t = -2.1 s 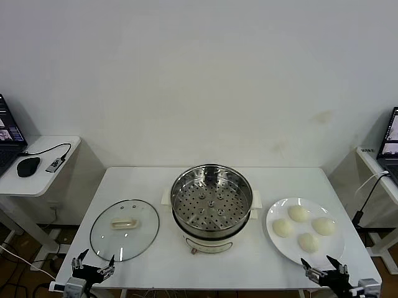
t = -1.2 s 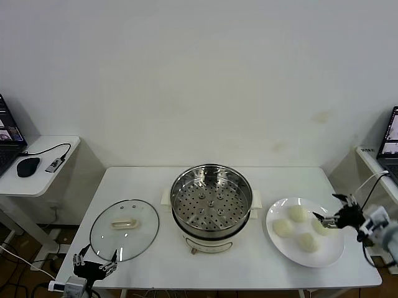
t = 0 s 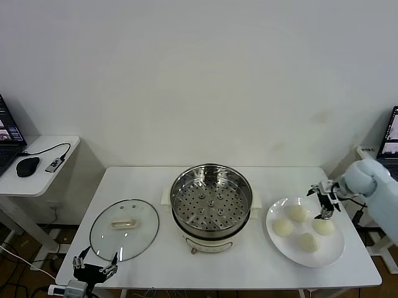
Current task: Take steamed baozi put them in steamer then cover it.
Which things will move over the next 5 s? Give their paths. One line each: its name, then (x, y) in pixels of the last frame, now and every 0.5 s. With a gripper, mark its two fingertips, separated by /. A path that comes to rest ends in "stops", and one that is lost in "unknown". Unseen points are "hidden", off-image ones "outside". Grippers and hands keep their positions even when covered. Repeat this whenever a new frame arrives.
white steamed baozi: (298, 214) (298, 214) (298, 214) (299, 214) (305, 202) (288, 174) (254, 155) (225, 162) (212, 177) (208, 181) (209, 183)
robot's right gripper: (306, 199)/(312, 220) (301, 203)/(307, 223) (299, 204)/(305, 224) (301, 207)/(305, 222) (304, 189)/(308, 205) (278, 155)/(283, 171) (237, 144)/(248, 158) (210, 165)/(227, 174) (203, 176)/(220, 181) (202, 179)/(218, 184) (202, 182)/(217, 187)

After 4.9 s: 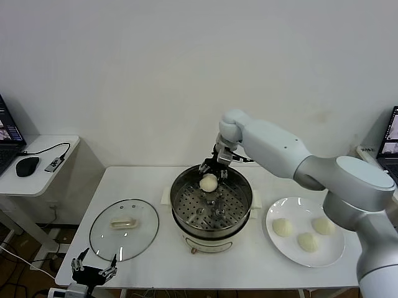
white steamed baozi: (282, 227) (282, 227) (282, 227) (282, 227) (282, 227) (282, 227) (282, 227) (282, 227) (282, 227) (282, 227) (282, 216)
robot's left gripper: (90, 248)/(118, 254) (91, 247)/(118, 253) (92, 246)/(120, 252) (97, 247)/(125, 254) (97, 249)/(125, 256) stops
robot's right gripper: (202, 181)/(217, 186) (199, 179)/(220, 186) (212, 160)/(233, 173) (264, 155)/(277, 177) (291, 180)/(297, 202) (294, 199)/(297, 221) (288, 211)/(291, 233) (285, 215)/(288, 236) (282, 216)/(286, 237) (282, 217)/(286, 238) (284, 220)/(286, 235)

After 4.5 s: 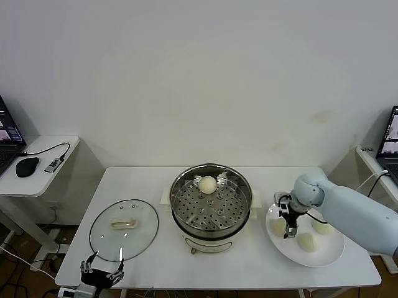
white steamed baozi: (282, 227) (282, 216) (283, 205) (274, 188) (237, 176) (207, 183) (193, 198) (190, 203) stops
robot's left gripper: (99, 251)/(125, 258) (99, 251)/(125, 258) (101, 247)/(127, 255) (100, 240)/(127, 247) (101, 234)/(128, 242) (103, 234)/(130, 242) (105, 234)/(132, 241) (106, 233)/(133, 240) (105, 234)/(131, 242) (104, 238)/(131, 246) (103, 246)/(129, 254)
robot's right gripper: (282, 217)/(286, 238) (284, 220)/(286, 235) (289, 208)/(291, 223) (270, 174)/(272, 190) (229, 168)/(231, 184) (201, 179)/(203, 195) (190, 194)/(193, 209) (188, 195)/(191, 214) (205, 180)/(209, 202) (260, 178)/(265, 201) (297, 201)/(304, 225)

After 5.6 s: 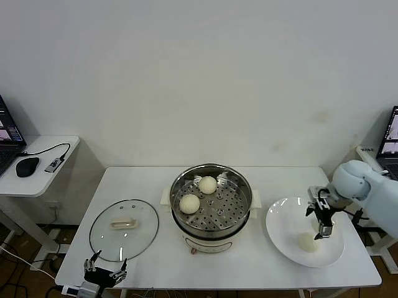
white steamed baozi: (308, 242) (308, 242) (308, 242) (309, 242) (310, 240) (312, 238) (297, 211) (260, 178) (225, 183) (215, 199) (212, 214)
robot's left gripper: (102, 250)/(128, 258) (103, 252)/(128, 260) (104, 253)/(129, 261) (104, 252)/(129, 260) (104, 253)/(129, 261) (105, 252)/(130, 259) (104, 246)/(129, 253) (98, 245)/(124, 251) stops
robot's right gripper: (309, 219)/(316, 242) (311, 228)/(318, 251) (310, 234)/(317, 257) (309, 233)/(315, 255) (309, 234)/(314, 252) (312, 232)/(316, 247) (298, 203)/(302, 217) (249, 168)/(259, 181) (215, 182)/(231, 188) (208, 200)/(223, 201) (203, 216)/(219, 215)

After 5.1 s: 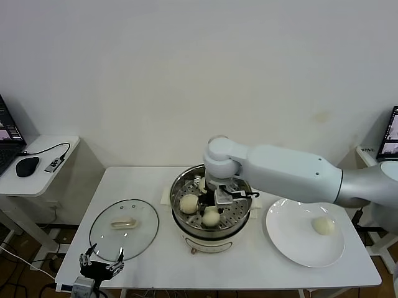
white steamed baozi: (323, 226) (323, 226) (323, 226) (323, 226) (323, 226) (323, 226) (323, 226) (323, 226) (323, 224) (322, 216) (320, 208)
robot's left gripper: (98, 244)/(124, 249) (98, 243)/(125, 249) (101, 243)/(127, 249) (105, 243)/(131, 250) (105, 248)/(131, 254) (103, 251)/(128, 257) (104, 254)/(129, 260) (104, 254)/(129, 261) (104, 255)/(129, 261) (103, 253)/(128, 260) (103, 246)/(129, 253)
robot's right gripper: (204, 218)/(220, 217) (198, 219)/(222, 219) (216, 189)/(241, 199) (277, 178)/(291, 200) (313, 197)/(320, 219) (324, 207)/(331, 229) (324, 213)/(330, 235) (324, 215)/(331, 236) (322, 215)/(329, 236) (326, 218)/(329, 232) (319, 201)/(322, 215)

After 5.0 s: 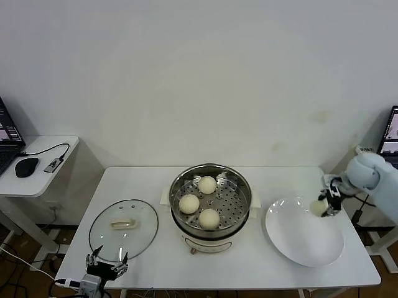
white steamed baozi: (320, 208) (283, 180) (252, 177) (229, 184) (230, 194) (232, 197) stops
robot's left gripper: (103, 246)/(129, 253) (104, 239)/(129, 246) (101, 234)/(127, 240) (103, 233)/(130, 240) (104, 234)/(131, 240) (104, 234)/(130, 240) (101, 231)/(128, 235) (105, 230)/(131, 231) (100, 222)/(126, 226) (91, 208)/(111, 220) (106, 212)/(115, 225)
robot's right gripper: (319, 201)/(322, 215) (283, 170)/(286, 185) (246, 169)/(248, 183) (230, 181)/(233, 194) (232, 191)/(234, 205) (234, 184)/(237, 204) (240, 157)/(237, 179) (267, 137)/(251, 155) (312, 160)/(289, 164) (335, 195)/(311, 192) (340, 208)/(317, 203)

